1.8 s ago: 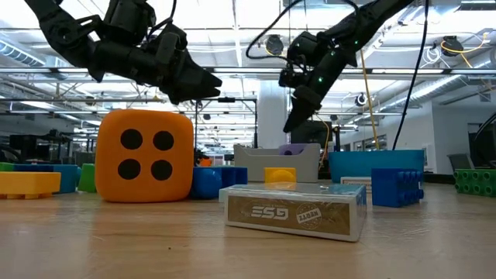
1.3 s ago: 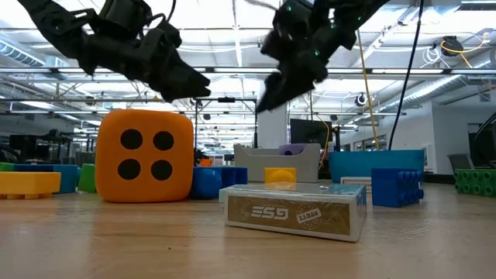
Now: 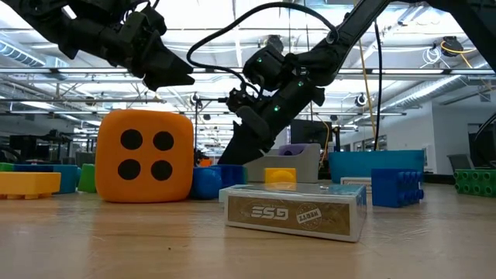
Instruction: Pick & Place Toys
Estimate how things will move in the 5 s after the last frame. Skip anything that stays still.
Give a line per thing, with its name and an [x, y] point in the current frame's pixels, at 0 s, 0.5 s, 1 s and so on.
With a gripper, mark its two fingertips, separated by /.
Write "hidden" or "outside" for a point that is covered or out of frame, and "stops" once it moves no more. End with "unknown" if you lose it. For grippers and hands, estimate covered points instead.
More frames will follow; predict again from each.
green building block: [233, 176] [233, 176] [242, 176] [248, 176] [248, 176] [248, 176] [244, 174] [240, 171] [235, 168] [233, 173] [233, 174]
dark blue building block: [226, 177] [227, 177] [235, 178] [242, 179] stops
robot's left gripper: [195, 81]/[193, 70] [195, 81]/[193, 69] [195, 78]/[192, 67] [195, 79]/[193, 68] [195, 79]/[193, 68] [195, 79]/[193, 68] [196, 78]/[193, 67] [197, 76]/[194, 64] [196, 84]/[199, 67] [209, 106]/[217, 92] [236, 140]/[243, 138]
robot's right gripper: [226, 171]/[233, 172] [237, 179]/[246, 180] [240, 179]/[245, 179] [241, 151]/[242, 152] [248, 160]/[250, 160] [257, 172]/[259, 170] [258, 179]/[261, 177] [260, 181]/[262, 179] [242, 143]/[244, 142] [247, 121]/[248, 121] [262, 140]/[263, 140]

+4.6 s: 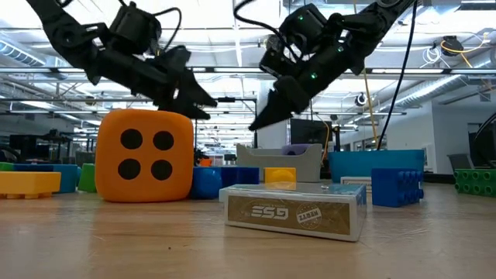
green building block: [233, 174] [233, 174] [233, 174] [239, 173] [245, 172] [249, 170] [248, 176] [248, 176] [248, 176] hidden hidden
robot's left gripper: [211, 113]/[218, 101] [241, 147]/[249, 146] [231, 161]/[239, 164] [230, 166]/[238, 168] [233, 168]/[237, 168] [235, 171]/[235, 171] [239, 161]/[240, 161] [240, 159]/[243, 158] [256, 147]/[260, 149] [251, 177]/[256, 177] [231, 174]/[230, 173]
robot's right gripper: [250, 127]/[250, 127] [268, 145]/[269, 145] [280, 162]/[280, 160] stops

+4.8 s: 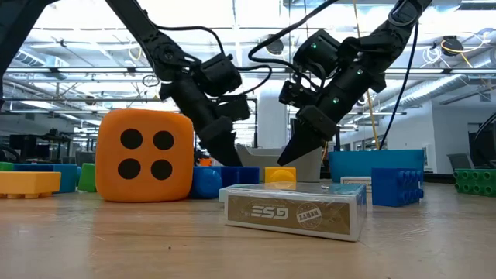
robot's left gripper: [234, 180]/[235, 180] [223, 147]/[228, 147] [204, 164]/[218, 163] [196, 170]/[212, 170] [194, 182]/[209, 182] [196, 171]/[203, 173] [183, 150]/[174, 150] [192, 149]/[170, 152] [200, 167]/[175, 172] [203, 173]/[178, 178] [199, 174]/[181, 178]

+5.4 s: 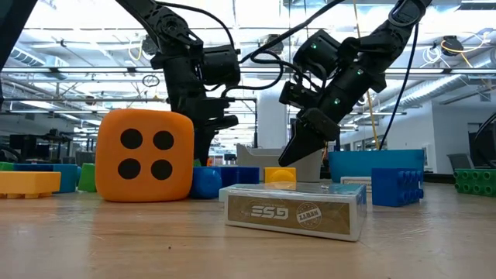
green building block: [192, 169] [195, 155] hidden hidden hidden hidden hidden hidden hidden hidden hidden
robot's left gripper: [200, 174]/[195, 175] [199, 168]/[196, 169] [186, 116]/[185, 117] [166, 139]/[166, 139] [168, 144]/[168, 146] [179, 139]/[182, 139] [206, 129]/[205, 124] [212, 115]/[208, 106] [127, 126]/[120, 119] [46, 117]/[37, 119] outside

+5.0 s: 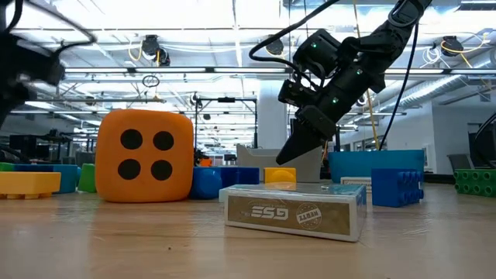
light green building block: [4, 175] [4, 175] [4, 176] [5, 176] [11, 166] [25, 139] [62, 131] [99, 123] [136, 115] hidden hidden
robot's left gripper: outside outside [7, 161]/outside outside outside [20, 149]/[6, 151] [94, 118]/[90, 120] [122, 119]/[121, 120] [137, 120]/[138, 121] [145, 127]/[148, 128] [144, 146]/[149, 149]

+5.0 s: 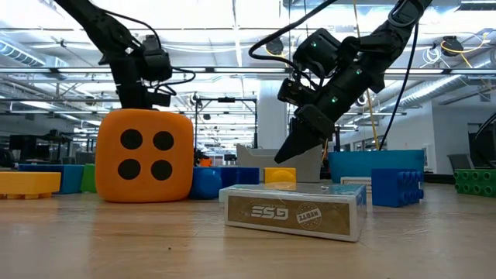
robot's left gripper: [144, 146]/[149, 149] [169, 126]/[176, 122] [191, 81]/[189, 64] [243, 32]/[237, 7] [256, 34]/[255, 13] [251, 47]/[252, 32] [248, 57]/[251, 45] stops
robot's right gripper: [276, 161]/[277, 159] [276, 161]/[277, 159] [276, 161]/[277, 159] [261, 143]/[264, 144] [257, 101]/[258, 110] [324, 44]/[321, 64] [375, 130]/[368, 136] [376, 158]/[372, 156] [371, 161]/[366, 163] [376, 183]/[369, 179] [382, 195]/[375, 189]

